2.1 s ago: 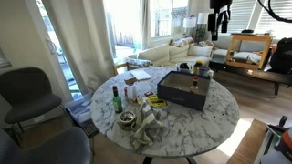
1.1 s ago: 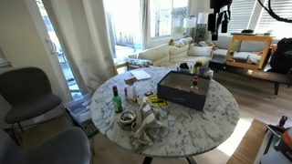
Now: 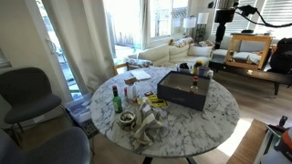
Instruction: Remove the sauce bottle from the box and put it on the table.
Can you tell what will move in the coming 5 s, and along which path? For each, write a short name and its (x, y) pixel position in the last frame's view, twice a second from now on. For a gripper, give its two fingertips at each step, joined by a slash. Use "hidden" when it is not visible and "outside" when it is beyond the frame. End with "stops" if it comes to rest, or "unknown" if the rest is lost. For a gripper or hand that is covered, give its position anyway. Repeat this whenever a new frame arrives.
gripper: (218, 44)/(217, 49) (207, 45)/(205, 50) (199, 61)/(199, 64) (201, 63)/(197, 65) (206, 75)/(199, 77) (206, 77)/(199, 79) (206, 77)/(198, 80) (204, 78)/(197, 82) (200, 81)/(195, 85) (198, 82)/(194, 85) (197, 83)/(195, 85)

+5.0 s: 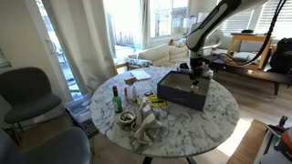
red sauce bottle with red cap: (194, 88) (195, 85) (198, 72) (190, 78) (183, 84) (176, 88) (169, 93) (165, 97) (166, 99) (166, 101) (165, 102)
gripper: (197, 83)/(195, 85) (198, 80)/(196, 82) (200, 61)/(197, 62) (189, 64)/(186, 65) (185, 72)/(183, 74) (179, 80)/(176, 82) (171, 85)/(169, 87) (167, 88)/(164, 90) (168, 90)/(165, 92) (169, 90)/(165, 93) (171, 84)/(162, 90)

